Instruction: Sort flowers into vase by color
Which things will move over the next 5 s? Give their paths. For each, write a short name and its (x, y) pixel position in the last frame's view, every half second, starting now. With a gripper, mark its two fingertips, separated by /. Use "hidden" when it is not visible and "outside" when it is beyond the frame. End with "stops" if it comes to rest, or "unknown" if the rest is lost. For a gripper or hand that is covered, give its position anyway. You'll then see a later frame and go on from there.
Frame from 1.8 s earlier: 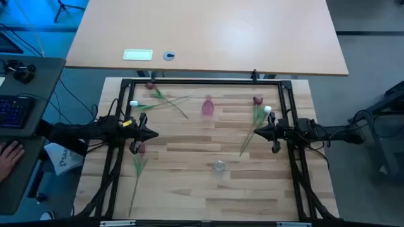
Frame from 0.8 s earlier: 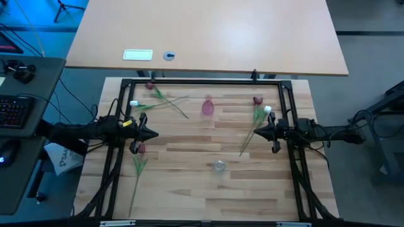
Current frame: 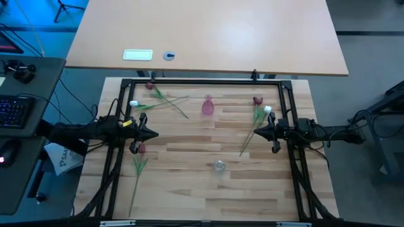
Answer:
robot's left gripper: (158, 135)/(158, 135) (158, 135)/(158, 135) (158, 135)/(158, 135) (142, 103)/(142, 103) (160, 76)/(160, 76) (166, 80)/(166, 80) (161, 94)/(166, 93) (161, 96)/(166, 93) (159, 97)/(163, 95) (160, 99)/(164, 98) (164, 98)/(167, 97)
robot's right gripper: (254, 131)/(254, 131) (254, 131)/(254, 131) (254, 131)/(254, 131) (254, 131)/(254, 131) (254, 131)/(254, 131) (254, 131)/(254, 131) (256, 140)/(256, 140) stops

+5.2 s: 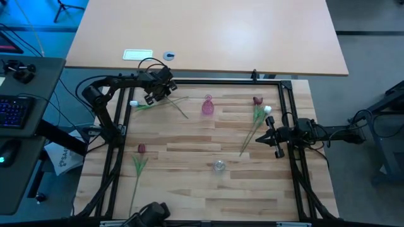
dark red tulip: (167, 97) (169, 71) (182, 61) (201, 64) (205, 66) (205, 77) (203, 86) (206, 83) stops
robot's left gripper: (164, 98)/(167, 96) (168, 73)/(168, 73) (189, 54)/(189, 54) (208, 67)/(208, 67) (206, 69)/(206, 69) (207, 78)/(208, 81) (194, 86)/(197, 92) (160, 121)/(166, 123) (135, 156)/(143, 159) (132, 171)/(141, 172) (135, 173)/(143, 176)

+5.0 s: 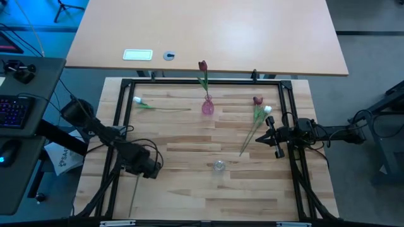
dark red tulip: (138, 176) (161, 142) (184, 109) (200, 83) (204, 75) (205, 78) (203, 82) (202, 87) (201, 92) stops
robot's left gripper: (135, 173)/(143, 176) (150, 167)/(150, 167) (181, 103)/(181, 103) (208, 80)/(208, 80) (206, 73)/(206, 73) (206, 79)/(206, 79) (204, 81)/(206, 85) (190, 88)/(194, 94) (173, 108)/(177, 114) (178, 119)/(180, 123) (180, 114)/(183, 118)
robot's right gripper: (256, 141)/(256, 141) (256, 140)/(256, 140) (256, 141)/(256, 140) (256, 141)/(256, 141) (256, 141)/(256, 141) (256, 141)/(256, 141) (256, 140)/(256, 140) (256, 141)/(256, 140) (256, 141)/(256, 141) (260, 121)/(260, 120) (259, 106)/(259, 106)

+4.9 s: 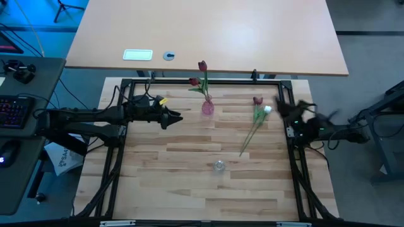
dark red tulip: (253, 122) (253, 122) (253, 122) (253, 123) (253, 123) (252, 122) (249, 120) (239, 107) (220, 79) (215, 73) (210, 78)
white tulip: (256, 129) (256, 129) (256, 129) (256, 129) (254, 130) (255, 132) (259, 133) (272, 132) stops
robot's left gripper: (181, 115)/(183, 118) (180, 113)/(183, 116) (178, 116)/(181, 120) (177, 116)/(181, 120) (177, 116)/(180, 120) (177, 114)/(180, 118) (176, 115)/(180, 119) (179, 107)/(180, 110) (171, 95)/(171, 98) stops
robot's right gripper: (272, 97)/(272, 97) (243, 113)/(243, 113) (255, 119)/(256, 119) (251, 122)/(259, 123) (248, 123)/(255, 124) (248, 122)/(254, 123) (250, 124)/(256, 125) (237, 106)/(237, 106) (218, 80)/(218, 80) (213, 73)/(213, 73) (208, 80)/(209, 79)

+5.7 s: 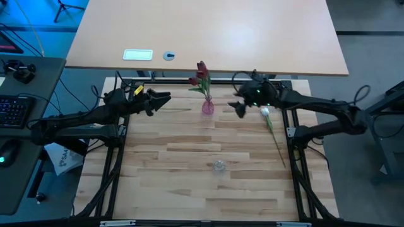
white tulip: (273, 132) (273, 132) (272, 133) (257, 134) (238, 135) (218, 136) (224, 141) (229, 146) stops
robot's left gripper: (170, 94)/(171, 97) (171, 94)/(172, 97) (172, 94)/(173, 97) (172, 92)/(172, 96) (171, 92)/(172, 96) (171, 91)/(172, 95) (171, 93)/(173, 97) (172, 94)/(173, 98) (172, 101)/(175, 104) (163, 112)/(170, 111) (160, 104)/(164, 110)
robot's right gripper: (229, 104)/(234, 96) (263, 125)/(272, 122) (265, 132)/(272, 130) (240, 126)/(241, 126) (225, 131)/(225, 131) (217, 137)/(217, 137) (218, 144)/(217, 140) (233, 158)/(230, 148) (253, 153)/(254, 143) (247, 135)/(253, 128) (245, 135)/(252, 127)

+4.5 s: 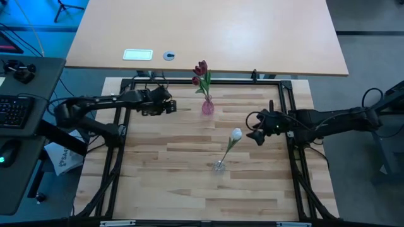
white tulip: (158, 107) (158, 107) (158, 107) (160, 105) (164, 111) (176, 118) (194, 122) (194, 122) (195, 123) (196, 123) (199, 123)
robot's left gripper: (163, 112)/(170, 111) (160, 104)/(164, 110) (156, 103)/(156, 109) (159, 109)/(159, 109) (161, 110)/(161, 110) (182, 109)/(182, 109) (197, 114)/(197, 114) (198, 113)/(198, 113) (198, 116)/(198, 116) (200, 116)/(200, 116) (202, 112)/(202, 111)
robot's right gripper: (247, 135)/(253, 128) (245, 135)/(252, 127) (244, 134)/(252, 127) (238, 134)/(241, 128) (236, 116)/(235, 109) (216, 104)/(217, 90) (203, 107)/(200, 95) (199, 107)/(198, 101) (198, 107)/(198, 103) (198, 109)/(197, 103) (198, 104)/(198, 104)

